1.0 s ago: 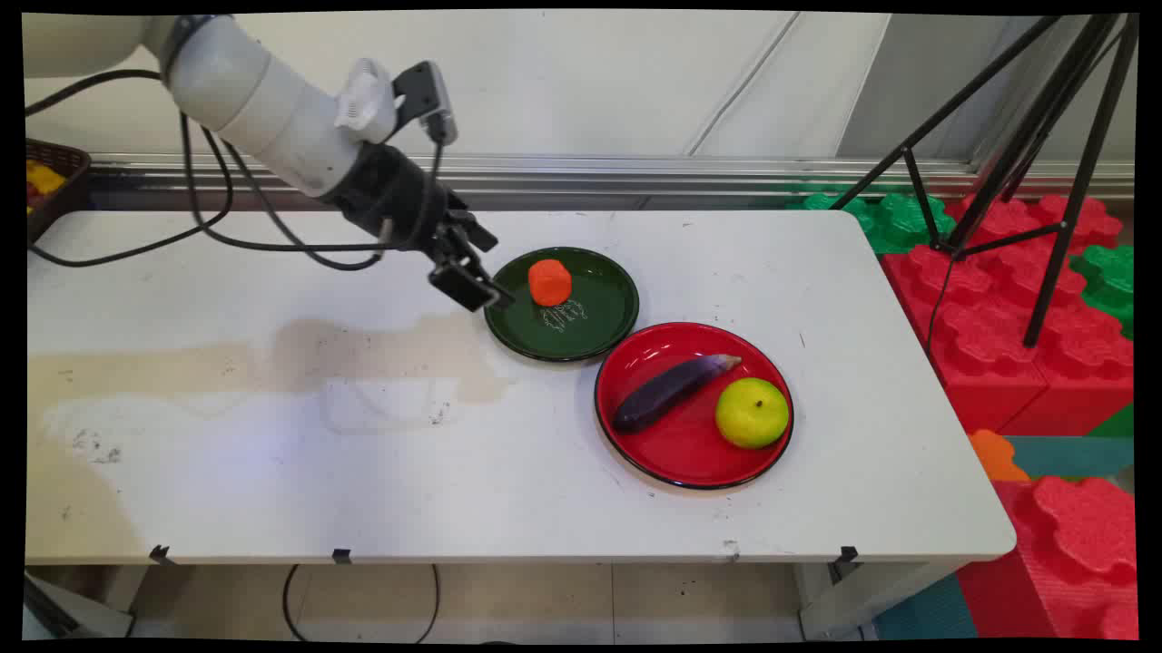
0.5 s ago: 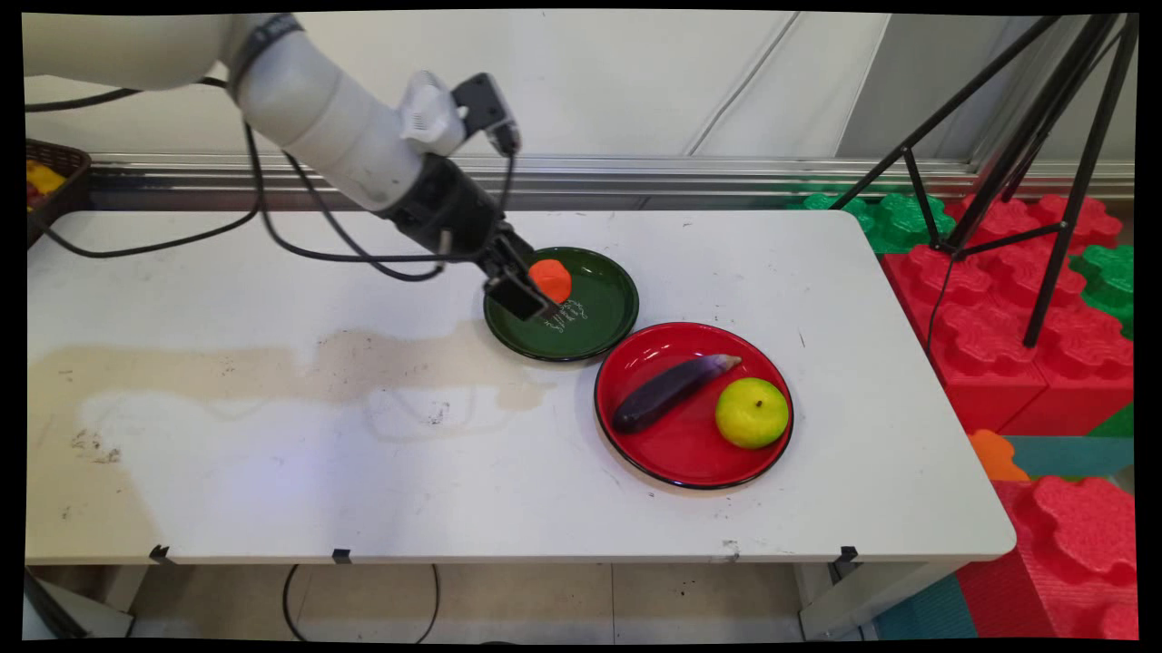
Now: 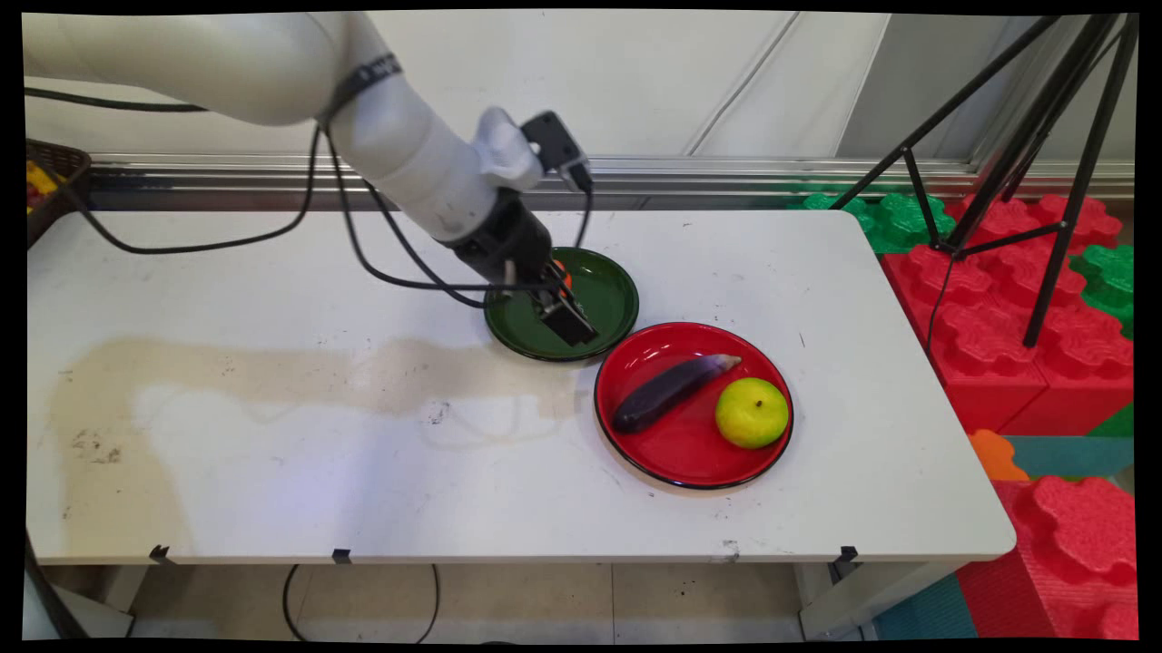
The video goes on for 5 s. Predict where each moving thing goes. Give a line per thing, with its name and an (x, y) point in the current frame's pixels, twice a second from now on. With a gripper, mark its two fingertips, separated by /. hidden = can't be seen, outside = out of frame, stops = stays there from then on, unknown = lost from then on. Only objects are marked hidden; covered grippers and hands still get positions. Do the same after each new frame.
purple eggplant: (670, 390) (670, 390) (670, 390) (670, 390) (671, 391) (674, 388) (667, 360) (636, 330) (576, 331) (516, 332) (476, 360)
black robot gripper: (592, 339)/(576, 290) (618, 375)/(602, 326) (641, 404)/(625, 356) (658, 421)/(641, 373) (664, 424)/(649, 384) (657, 410)/(648, 382) (646, 383)/(637, 356) (614, 356)/(605, 331) (556, 358)/(548, 332) (498, 359)/(490, 334) (456, 389)/(449, 362)

